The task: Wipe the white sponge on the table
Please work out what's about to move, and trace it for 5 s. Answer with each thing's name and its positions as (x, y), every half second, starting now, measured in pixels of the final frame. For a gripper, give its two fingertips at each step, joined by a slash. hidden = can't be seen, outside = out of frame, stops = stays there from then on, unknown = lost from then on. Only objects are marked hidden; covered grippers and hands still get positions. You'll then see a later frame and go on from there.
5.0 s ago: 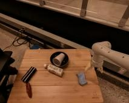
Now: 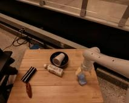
blue-grey sponge: (82, 79) (81, 78) (80, 78) (79, 77) (78, 77) (77, 76) (76, 76) (75, 75) (74, 75) (73, 74) (73, 74)
robot's right gripper: (76, 75)/(89, 74) (76, 75)/(89, 74) (76, 75)/(88, 74) (76, 77)/(88, 76) (76, 78)/(87, 76) (78, 78)/(86, 76) (78, 77)/(85, 76) (76, 75)/(77, 75) (72, 73)/(74, 73) (72, 72)/(73, 72) (71, 71)/(72, 71)

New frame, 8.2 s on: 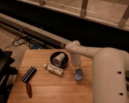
blue-grey sponge: (79, 75) (74, 73) (73, 73) (77, 68) (80, 65) stops
robot's right gripper: (78, 72)/(79, 72) (74, 71)/(75, 71) (72, 71)/(73, 70) (75, 67)/(76, 67) (85, 63)/(87, 63) (98, 69)/(99, 69) (95, 69)/(96, 69) (90, 66)/(92, 66) (85, 64)/(86, 64) (82, 64)/(83, 63) (78, 64)/(84, 63)

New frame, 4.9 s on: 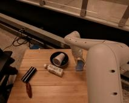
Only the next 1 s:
blue-grey sponge: (80, 65) (81, 66) (74, 71)
robot's right gripper: (79, 64)/(84, 63) (80, 64)/(83, 64) (75, 68)/(76, 68)

